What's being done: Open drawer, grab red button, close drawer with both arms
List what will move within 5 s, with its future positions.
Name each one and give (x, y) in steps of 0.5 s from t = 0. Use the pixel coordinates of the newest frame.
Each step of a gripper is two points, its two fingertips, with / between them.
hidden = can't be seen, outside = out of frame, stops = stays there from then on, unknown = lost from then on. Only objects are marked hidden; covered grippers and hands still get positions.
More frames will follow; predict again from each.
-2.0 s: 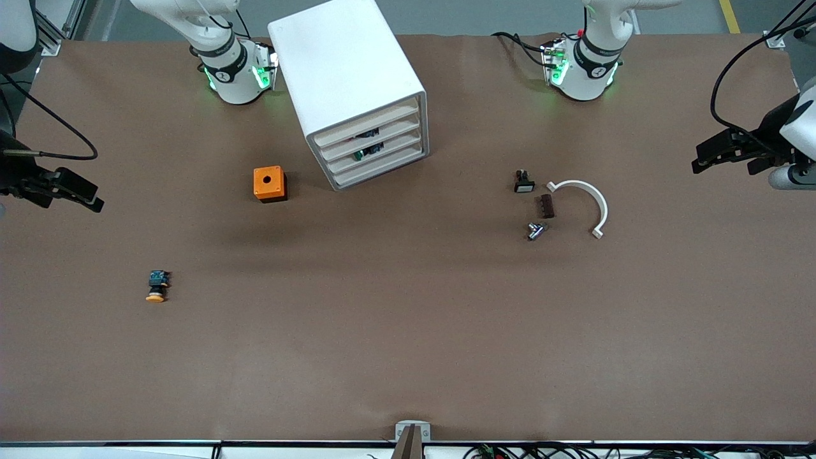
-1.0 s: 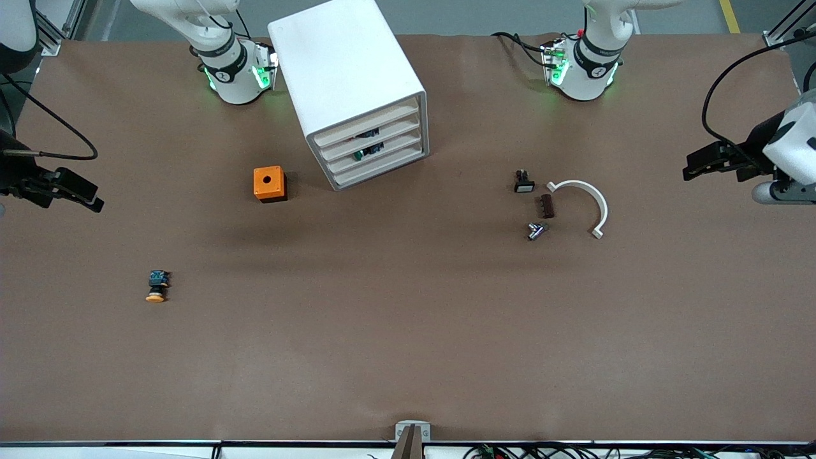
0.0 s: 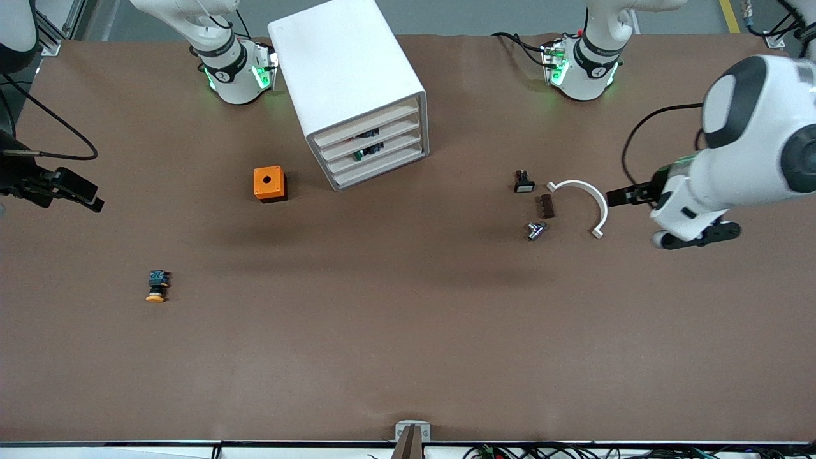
white drawer: (357, 113) (357, 113) (357, 113) (357, 113) (357, 113) (357, 113) (357, 113) (357, 113) (358, 116) (364, 126) (374, 145)
red button: (365, 133) (365, 133) (365, 133) (365, 133) (365, 133) (365, 133) (365, 133) (365, 133) (365, 134) (371, 145) (383, 165)
robot's left gripper: (611, 200)/(655, 192) (529, 208)/(558, 178) (476, 208)/(490, 172) (443, 191)/(448, 161) (419, 168)/(422, 146) (410, 154)/(411, 140) (398, 137)/(398, 123) (395, 123)/(395, 120) (395, 124)/(395, 121) (402, 134)/(401, 132) (415, 158)/(415, 155)
robot's right gripper: (52, 204)/(100, 208) (52, 204)/(100, 208) (51, 204)/(98, 208) (50, 204)/(98, 208) (54, 203)/(101, 208) (100, 194)/(141, 209) (150, 182)/(182, 208) (176, 175)/(200, 206) (208, 166)/(229, 201) (250, 156)/(270, 192) (294, 155)/(313, 190)

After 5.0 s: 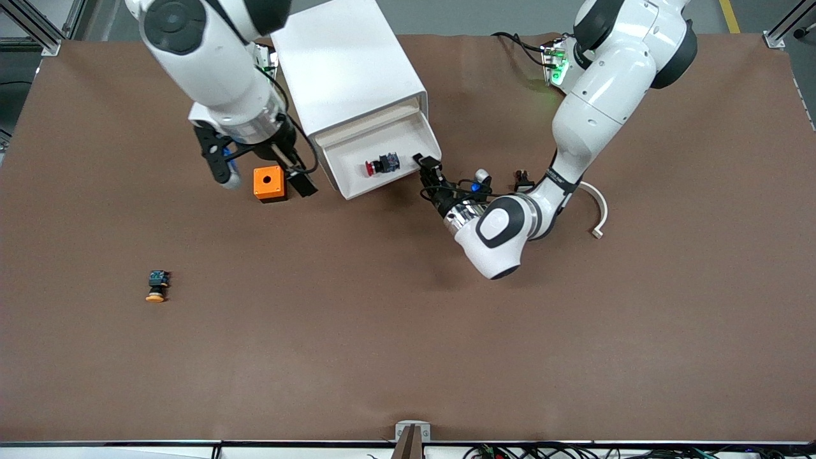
white drawer: (374, 145) (383, 162) stops
red button: (383, 164) (390, 182) (390, 182) (390, 182) (391, 183) (386, 189) (353, 206) (319, 223) (269, 245) (214, 273) (193, 290)
robot's left gripper: (415, 158)/(415, 155) (423, 174)/(423, 170) (424, 180)/(425, 169) (433, 203)/(442, 176) (442, 219)/(460, 188) (449, 229)/(474, 201) (460, 236)/(491, 214) (464, 256)/(497, 236) (451, 257)/(485, 240) (439, 249)/(473, 233) (415, 229)/(449, 215)
robot's right gripper: (294, 155)/(313, 190) (341, 157)/(361, 189) (372, 170)/(390, 200) (380, 168)/(399, 196) (383, 166)/(402, 193) (387, 176)/(396, 188) (380, 181)/(390, 193) (328, 207)/(341, 218) (260, 236)/(277, 244) (203, 263)/(220, 267) (178, 290)/(196, 291)

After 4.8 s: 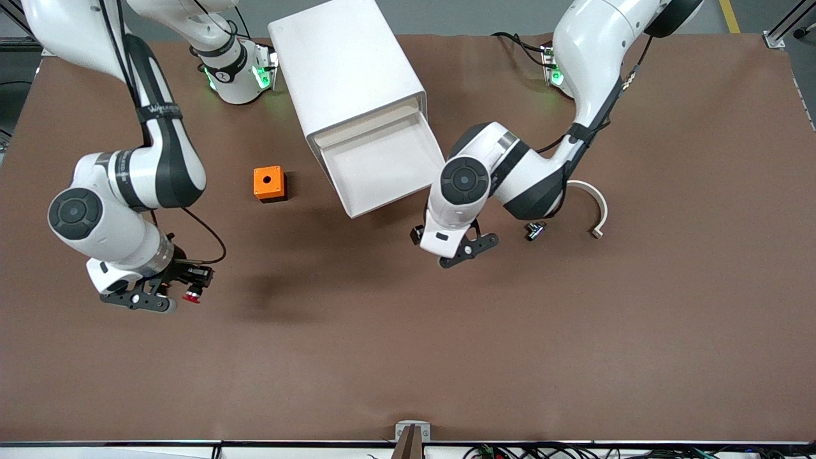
white drawer: (383, 162) (381, 160) (379, 157) (371, 141) (364, 127) (360, 119) stops
robot's left gripper: (424, 238)/(458, 222) (406, 218)/(440, 205) (394, 202)/(428, 191) (381, 186)/(414, 174) (368, 173)/(400, 161) (360, 164)/(391, 150) (357, 157)/(387, 143) (357, 158)/(387, 143) (373, 186)/(406, 171) (463, 217)/(501, 201) (556, 216)/(597, 203)
robot's right gripper: (189, 279)/(206, 282) (178, 293)/(195, 294) (179, 292)/(195, 293) (181, 287)/(196, 288) (178, 285)/(202, 287) (157, 290)/(194, 292) (122, 270)/(164, 271) (82, 222)/(130, 224) (55, 195)/(106, 198) (48, 181)/(99, 185) (48, 176)/(98, 182)

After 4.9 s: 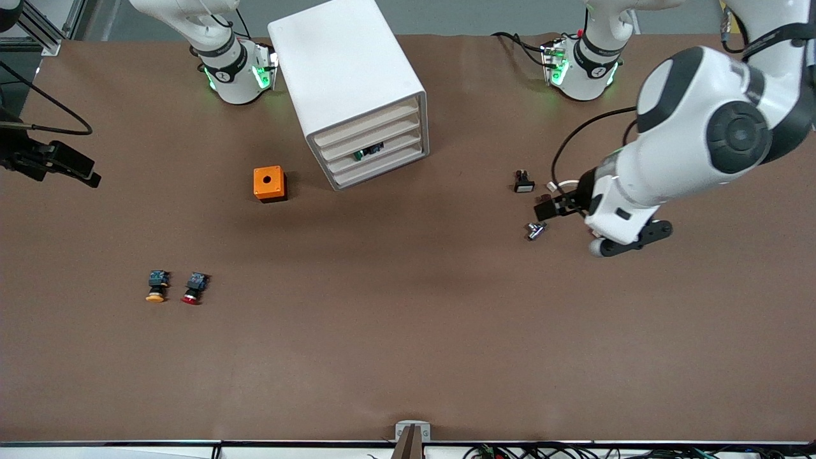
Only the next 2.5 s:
robot's left gripper: (538, 215)/(578, 203) (590, 211)/(633, 203) (677, 173)/(724, 171) (683, 186)/(732, 184) (689, 188)/(738, 185) (689, 170)/(740, 167)

